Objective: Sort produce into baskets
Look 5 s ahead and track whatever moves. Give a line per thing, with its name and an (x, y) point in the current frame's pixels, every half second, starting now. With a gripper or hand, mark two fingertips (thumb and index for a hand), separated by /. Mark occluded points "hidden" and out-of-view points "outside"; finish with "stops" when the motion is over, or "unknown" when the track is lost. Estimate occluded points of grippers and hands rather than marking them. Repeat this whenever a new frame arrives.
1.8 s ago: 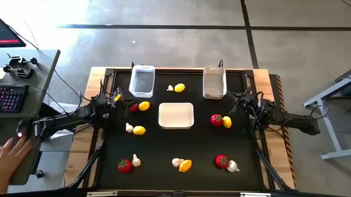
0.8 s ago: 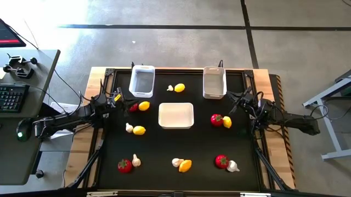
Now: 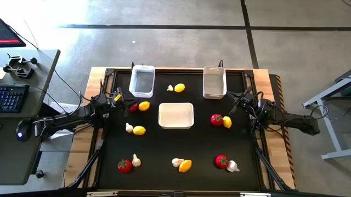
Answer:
left gripper: (139, 100)/(140, 101) (139, 100)/(140, 101) (140, 103)/(140, 104) (140, 103)/(140, 105) (139, 107)/(139, 109) (142, 104)/(142, 105) (151, 94)/(151, 95) (158, 89)/(156, 91) (163, 86)/(160, 90) (169, 83)/(164, 88) (171, 85)/(166, 89)
hand on the left: outside outside outside outside outside outside outside outside outside (146, 196)/(148, 192) (152, 191)/(151, 186)

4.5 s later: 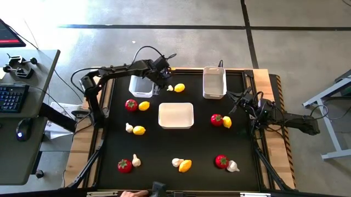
small white garlic bulb: (170, 88) hidden hidden hidden (171, 86) (169, 78) (162, 72) (150, 74) (146, 76) (146, 78) hidden
left gripper: (169, 83)/(164, 88) (171, 85)/(166, 89) (173, 87)/(167, 91) (173, 87)/(168, 90) (172, 84)/(169, 88) (170, 76)/(167, 80) (163, 71)/(159, 74) (152, 72)/(148, 75) (148, 74)/(144, 78) (150, 74)/(143, 79) (151, 73)/(146, 79)
hand on the left: (146, 196)/(148, 192) (152, 191)/(151, 186) (156, 188)/(154, 182) (153, 190)/(153, 184) (148, 190)/(151, 185) (140, 192)/(144, 186) (132, 195)/(137, 187) outside outside outside outside

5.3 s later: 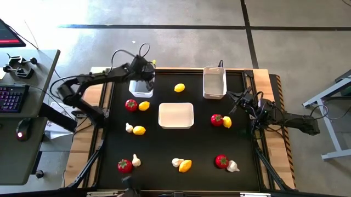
left gripper: (154, 75)/(150, 82) (155, 84)/(154, 86) (152, 97)/(152, 99) (153, 106)/(153, 107) (154, 109)/(154, 111) stops
right gripper: (227, 92)/(228, 91) (227, 92)/(228, 91) (227, 92)/(228, 91) (227, 92)/(228, 91) (220, 99)/(223, 96) (214, 113)/(218, 103) (216, 121)/(219, 108) (217, 123)/(220, 109) (219, 124)/(221, 110) (219, 125)/(221, 111) (216, 126)/(220, 113)

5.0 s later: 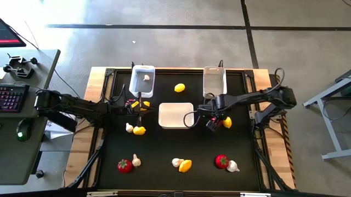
red tomato: (217, 120) (218, 119) (216, 117) (211, 99) (209, 79) (211, 74) (211, 75) (211, 76) hidden hidden (211, 77)
right gripper: (216, 126)/(220, 113) (216, 125)/(220, 113) (214, 123)/(218, 112) (209, 105)/(213, 94) (208, 84)/(212, 74) (209, 79)/(214, 70) (208, 80)/(213, 70) (208, 82)/(214, 71) (208, 84)/(214, 72) (208, 86)/(214, 73) (204, 88)/(209, 76)

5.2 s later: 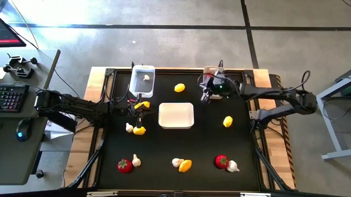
orange-yellow lemon: (185, 166) (185, 166) (185, 166) (185, 166) (185, 166) (184, 165) (182, 151) (181, 121) (182, 109) stops
right gripper: (201, 90)/(206, 78) (195, 97)/(199, 86) (191, 126)/(191, 122) (188, 155)/(186, 145) (187, 170)/(182, 158) (187, 170)/(182, 160) (184, 155)/(181, 147) (182, 126)/(181, 117) (181, 114)/(183, 105) stops

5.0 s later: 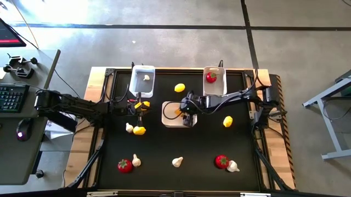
left gripper: (151, 111)/(151, 112) (149, 111)/(149, 113) (142, 117)/(140, 121) (133, 125)/(130, 130) (132, 124)/(128, 132) (131, 125)/(127, 132) (131, 125)/(127, 132) (130, 125)/(128, 131) (130, 124)/(127, 130) (133, 110)/(130, 116) (137, 91)/(134, 97)
right gripper: (179, 115)/(183, 107) (176, 117)/(179, 104) (178, 110)/(179, 102) (182, 101)/(182, 99) (186, 97)/(187, 96) stops

